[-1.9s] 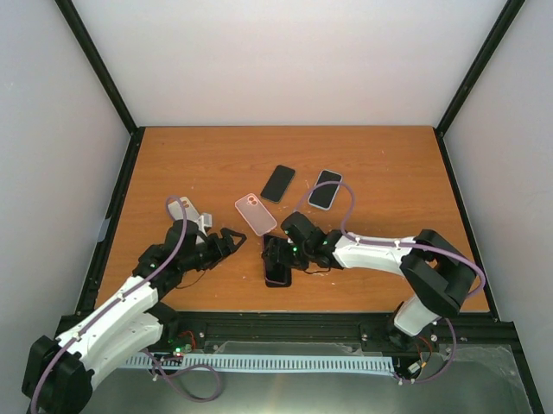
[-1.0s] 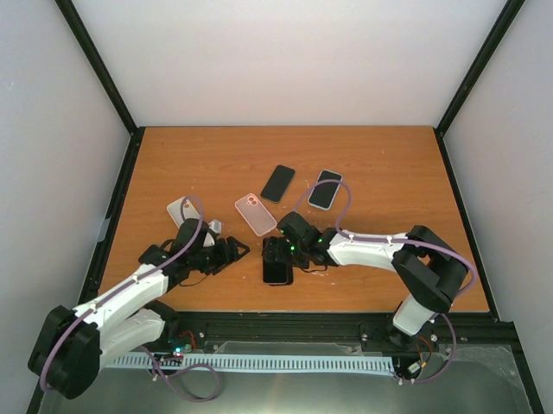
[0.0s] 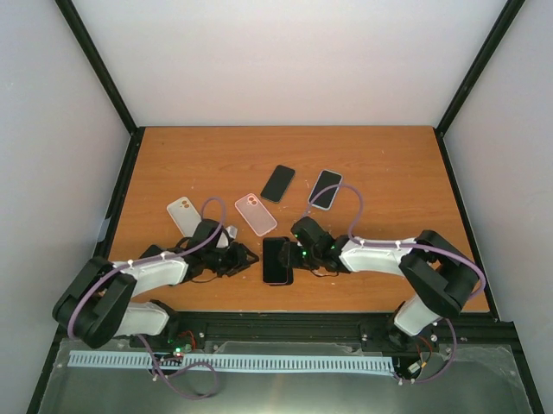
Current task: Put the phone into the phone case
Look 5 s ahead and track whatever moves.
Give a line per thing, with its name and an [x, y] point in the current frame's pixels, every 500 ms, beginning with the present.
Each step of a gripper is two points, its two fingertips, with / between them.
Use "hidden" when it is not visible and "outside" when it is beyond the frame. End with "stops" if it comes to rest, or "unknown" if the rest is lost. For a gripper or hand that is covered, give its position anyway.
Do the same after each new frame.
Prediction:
purple-edged black phone: [276, 260] [274, 260] [272, 261] [265, 259] [265, 255] [265, 251] [265, 250] [265, 251] [265, 253] [264, 255] [261, 256]
black phone case: [279, 261] [276, 261] [273, 262] [265, 261] [266, 256] [266, 252] [266, 250] [266, 251] [265, 253] [264, 255] [261, 256]
robot's left gripper: [250, 264]/[258, 259] [262, 264]/[263, 263] [261, 265]/[264, 262] [255, 265]/[261, 262] [255, 265]/[263, 260] [244, 240]/[255, 233] [248, 233]/[249, 235] stops
robot's right gripper: [279, 257]/[292, 259] [275, 258]/[286, 261] [274, 258]/[283, 262] [265, 254]/[272, 259] [269, 260]/[271, 261] [271, 255]/[272, 255] [274, 251]/[273, 251] [274, 253]/[273, 253] [272, 255]/[272, 255] [272, 257]/[271, 257] [268, 261]/[267, 261]

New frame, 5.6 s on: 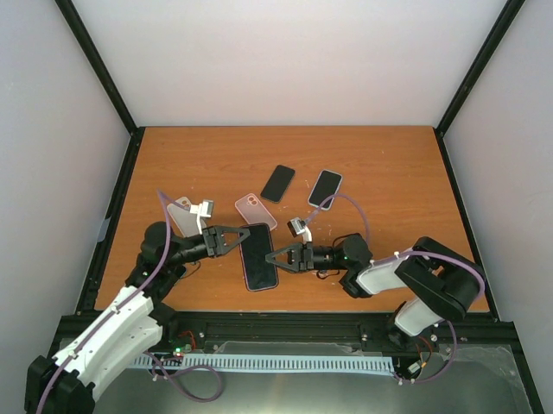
purple-edged black phone: [258, 257] [257, 257] [257, 259] [257, 243] [259, 233] [262, 231] [265, 229] [266, 231] [300, 220] [344, 213] [352, 223]
black phone case: [258, 257] [257, 257] [257, 259] [257, 243] [259, 233] [262, 231] [265, 229] [266, 231] [300, 220] [344, 213] [352, 223]
robot's left gripper: [249, 233]/[249, 232] [248, 233]/[249, 232] [245, 235]/[245, 235] [247, 235]/[248, 232] [252, 242]/[252, 241] [254, 240]/[255, 240] [255, 238]/[255, 238] [255, 233]/[256, 233] [243, 238]/[255, 228] [209, 247]/[230, 228] [180, 251]/[198, 229]
robot's right gripper: [265, 259]/[265, 259] [265, 258]/[264, 258] [265, 258]/[264, 259] [266, 246]/[266, 247] [266, 230]/[266, 231] [264, 235]/[266, 237] [267, 246]/[267, 246] [268, 245]/[269, 245] [294, 234]/[295, 234] [342, 224]/[343, 225] [344, 224]/[355, 235]

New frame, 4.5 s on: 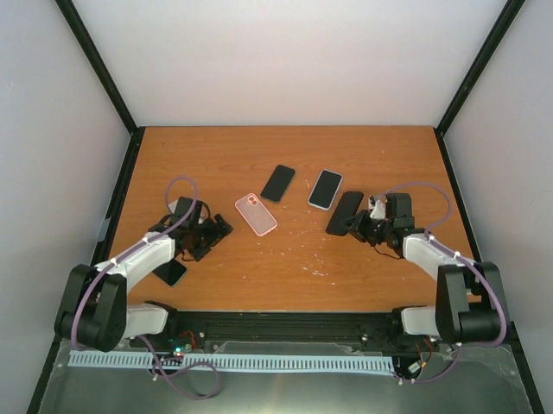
purple-edged black phone: [344, 213] [352, 223] stops
black phone case: [344, 213] [352, 223] stops
black phone: [162, 265] [162, 265] [162, 265] [163, 264] [165, 260] [166, 258] [165, 257] [165, 256] [164, 231] [166, 213] [173, 212]
robot's left gripper: [209, 247]/[231, 228] [180, 251]/[199, 228] [158, 273]/[173, 245] [164, 282]/[180, 255] [168, 279]/[183, 253] [167, 276]/[182, 249] [164, 276]/[176, 250] [163, 273]/[174, 251] [155, 240]/[171, 221] [162, 226]/[181, 212] [167, 226]/[186, 212]
robot's right gripper: [341, 223]/[342, 225] [344, 224]/[355, 235] [348, 215]/[366, 232] stops

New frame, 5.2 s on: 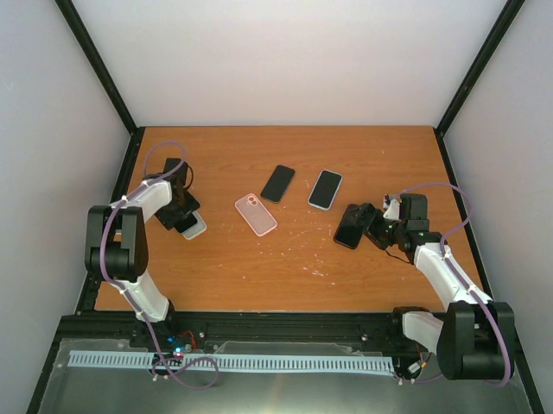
black phone: [176, 211] [181, 213] [185, 215] [187, 216] [191, 218] [193, 220] [194, 220] [194, 220] [203, 218] [217, 216] [235, 216]
white phone case: [187, 217] [187, 217] [188, 218] [190, 220] [192, 220] [194, 221] [194, 221] [194, 221] [203, 220] [217, 218] [235, 217]
robot's left gripper: [171, 224]/[189, 210] [176, 225]/[194, 212] [178, 226]/[196, 212] [183, 228]/[201, 214] [181, 233]/[204, 216] [176, 228]/[192, 214] [178, 224]/[191, 214] [177, 227]/[192, 216] [175, 218]/[193, 205] [206, 214]/[220, 206] [214, 217]/[225, 209]
robot's right gripper: [347, 213]/[364, 230] [347, 213]/[364, 230] [347, 213]/[363, 230] [347, 213]/[363, 230] [347, 213]/[363, 230] [347, 211]/[363, 227] [338, 212]/[354, 226] [335, 212]/[352, 226] [329, 215]/[346, 228] [298, 230]/[316, 237] [252, 218]/[265, 218]

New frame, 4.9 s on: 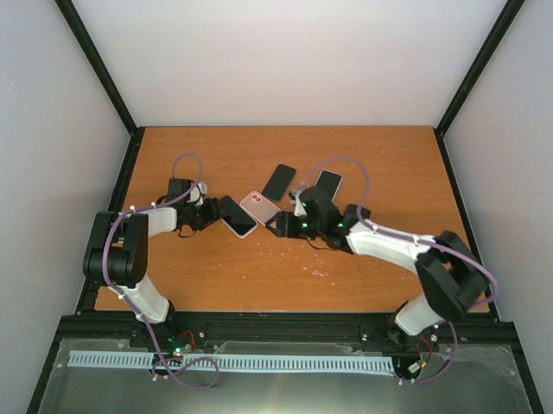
black phone: [236, 216] [233, 216] [232, 215] [238, 224] [247, 234] [257, 248] [255, 248] [252, 248] [250, 248] [255, 240] [264, 223]
white phone case: [236, 217] [233, 217] [232, 216] [238, 225] [247, 236] [257, 249] [255, 250] [252, 250] [251, 250] [255, 242] [265, 223]
pink phone case: [263, 210] [263, 210] [264, 209] [270, 210] [278, 210] stops
robot's left gripper: [217, 218]/[229, 210] [203, 220]/[214, 210] [206, 218]/[217, 208] [217, 217]/[223, 211] [237, 240]/[243, 236] [241, 247]/[249, 241] [244, 245]/[249, 241] [240, 247]/[246, 242] [240, 249]/[246, 244] [239, 245]/[249, 236] [243, 223]/[250, 219]
robot's right gripper: [267, 225]/[281, 227] [244, 230]/[258, 230] [238, 223]/[255, 223] [235, 226]/[246, 226] [254, 245]/[261, 244] [262, 252]/[271, 252] [257, 248]/[268, 249] [251, 245]/[259, 249] [249, 245]/[255, 250] [263, 244]/[265, 245] [272, 220]/[273, 221]

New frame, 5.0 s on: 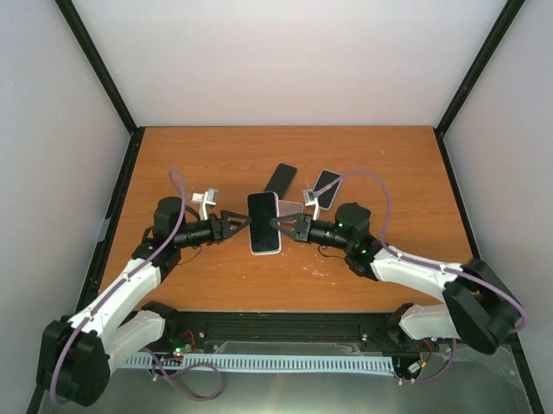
black phone: [264, 223] [265, 223] [262, 227] [262, 227] [261, 233] [261, 238] stops
white phone case: [264, 223] [266, 223] [263, 227] [263, 227] [261, 233] [261, 238] stops
robot's left gripper: [242, 225]/[250, 219] [248, 222]/[246, 224] [248, 221]/[248, 221] [249, 219]/[249, 221] [247, 219]/[246, 222] [248, 224]/[248, 225] [248, 224]/[248, 228] [248, 220]/[248, 221] [248, 219]/[248, 220] [246, 214]/[246, 214] [243, 210]/[246, 212]
robot's right gripper: [271, 222]/[272, 222] [274, 221]/[275, 221] [270, 226]/[271, 226] [270, 225]/[271, 224] [270, 232]/[270, 231] [268, 229]/[270, 225] [268, 216]/[269, 215] [267, 220]/[268, 218] [268, 220]/[269, 219] [268, 234]/[269, 234] [270, 239]/[270, 239]

